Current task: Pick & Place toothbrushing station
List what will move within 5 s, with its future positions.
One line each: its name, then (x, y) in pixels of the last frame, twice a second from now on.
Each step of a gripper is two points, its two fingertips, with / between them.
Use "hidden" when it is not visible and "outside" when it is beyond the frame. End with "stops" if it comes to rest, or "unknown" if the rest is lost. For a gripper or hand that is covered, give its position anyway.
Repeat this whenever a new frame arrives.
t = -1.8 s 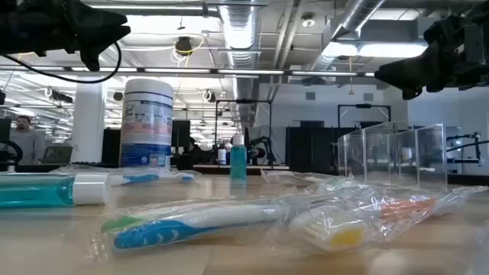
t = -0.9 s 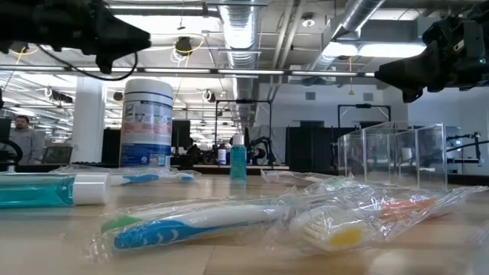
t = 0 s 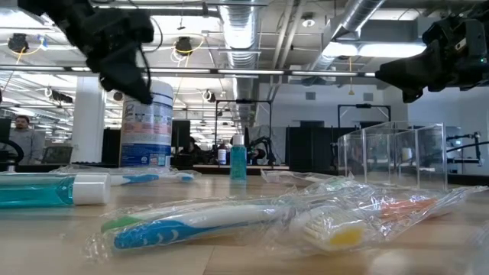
robot's left gripper: (149, 106)/(149, 102) (114, 142)/(116, 139) (111, 166)/(114, 166) (121, 164)/(124, 164) (123, 164)/(130, 164) (121, 173)/(126, 175) (127, 168)/(128, 168) (129, 167)/(129, 167) (127, 167)/(132, 167) (124, 175)/(128, 176) (128, 175)/(128, 175)

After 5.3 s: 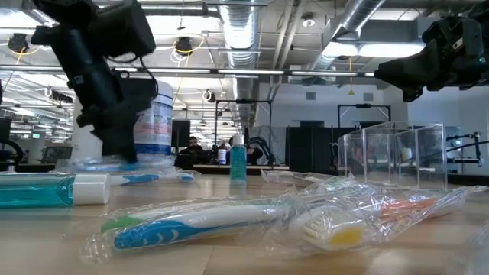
wrapped blue toothbrush: (125, 165) (167, 112) (210, 58) (232, 48) (236, 37) (237, 37) (237, 37) (237, 37) (238, 40) (240, 48) (267, 58)
robot's left gripper: (136, 160)/(136, 160) (182, 94)/(182, 94) (216, 47)/(216, 47) (236, 37)/(236, 37) (240, 23)/(240, 23) (241, 23)/(241, 23) (241, 23)/(241, 23) (241, 24)/(241, 24) (241, 25)/(241, 25) (239, 33)/(239, 31) (238, 39)/(239, 36)
robot's right gripper: (377, 69)/(373, 75) (380, 47)/(375, 54) (375, 32)/(370, 39) (336, 33)/(333, 39) (299, 33)/(298, 39) (268, 20)/(266, 33) (253, 7)/(251, 24) (252, 1)/(250, 15) (251, 8)/(250, 10) (250, 14)/(250, 14) (266, 27)/(266, 27)

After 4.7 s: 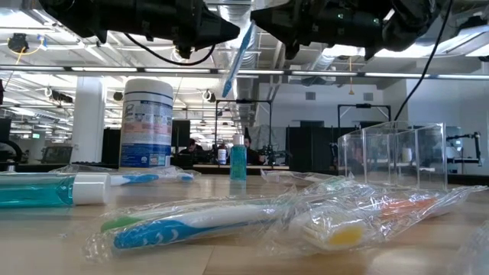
wrapped blue toothbrush: (241, 52) (284, 62) (321, 67) (336, 83) (352, 98) (360, 110) (358, 118) (360, 121) (354, 126) (348, 131) (342, 137)
robot's left gripper: (238, 35)/(240, 32) (238, 39)/(239, 36) (238, 41)/(239, 38) (238, 42)/(239, 39) (238, 42)/(239, 39) (238, 42)/(239, 39) (238, 42)/(239, 39) (238, 42)/(239, 39) (237, 42)/(239, 39) (237, 45)/(238, 42) (219, 92)/(220, 89)
robot's right gripper: (252, 17)/(252, 18) (282, 30)/(282, 30) (319, 41)/(319, 41) (347, 47)/(347, 47) (352, 73)/(352, 73) (354, 85)/(354, 85) (353, 90)/(354, 93) (354, 91)/(355, 95) (352, 84)/(352, 91) (353, 83)/(355, 89) (362, 59)/(361, 66)

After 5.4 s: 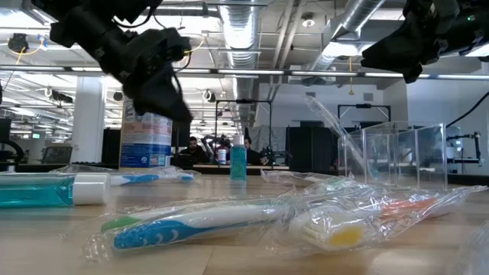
wrapped grey and white toothbrush: (138, 174) (138, 174) (138, 174) (138, 174) (138, 174) (138, 174) (138, 170) (145, 150) (187, 95) (222, 47) (235, 35)
robot's left gripper: (190, 124)/(191, 122) (149, 132)/(151, 129) (132, 145)/(135, 143) (130, 149)/(136, 146) (128, 167)/(135, 167) (124, 182)/(129, 183) (132, 180)/(132, 180) (154, 146)/(154, 146) (202, 91)/(202, 91) (223, 43)/(223, 43) (241, 31)/(241, 31)
robot's right gripper: (362, 55)/(361, 63) (362, 55)/(361, 63) (361, 52)/(360, 60) (361, 52)/(360, 60) (361, 52)/(360, 60) (361, 52)/(360, 60) (361, 53)/(360, 60) (361, 50)/(359, 58) (351, 37)/(349, 46) (335, 18)/(334, 28) (302, 22)/(303, 30)

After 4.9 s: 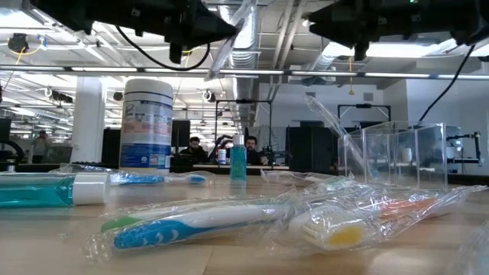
wrapped grey and white toothbrush: (232, 35) (248, 34) (270, 30) (272, 29) (276, 33) (287, 41) (291, 40) (307, 43) (333, 57) (352, 76) (359, 97)
robot's left gripper: (236, 31)/(236, 31) (251, 27)/(252, 27) (273, 25)/(273, 24) (274, 23)/(274, 23) (277, 22)/(277, 22) (289, 33)/(289, 33) (289, 35)/(290, 32) (269, 39)/(271, 36) (253, 32)/(254, 29) stops
robot's right gripper: (308, 21)/(308, 30) (290, 13)/(291, 22) (289, 6)/(289, 16) (288, 6)/(288, 16) (288, 6)/(288, 16) (288, 8)/(288, 15) (288, 13)/(288, 13) (302, 25)/(302, 25) (324, 34)/(324, 34) (345, 57)/(345, 57) (350, 81)/(350, 81)

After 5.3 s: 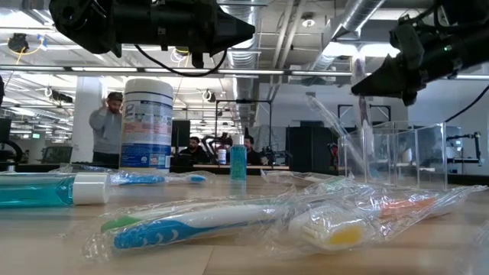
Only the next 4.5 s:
wrapped grey and white toothbrush: (364, 109) (364, 117) (364, 125) (364, 127) (365, 127) (364, 130) (361, 137) stops
robot's left gripper: (253, 32)/(255, 29) (253, 32)/(255, 29) (253, 32)/(255, 29) (253, 32)/(255, 29) (253, 32)/(255, 29) (253, 32)/(255, 29) (253, 32)/(255, 29) (254, 35)/(255, 31) (249, 68)/(251, 65) (218, 127)/(219, 124)
robot's right gripper: (352, 92)/(352, 92) (353, 100)/(353, 100) (351, 110)/(351, 111) (351, 110)/(352, 112) (349, 105)/(350, 109) (346, 99)/(350, 106) (346, 96)/(351, 102) (351, 75)/(356, 82) (362, 41)/(361, 55) (361, 40)/(359, 54)

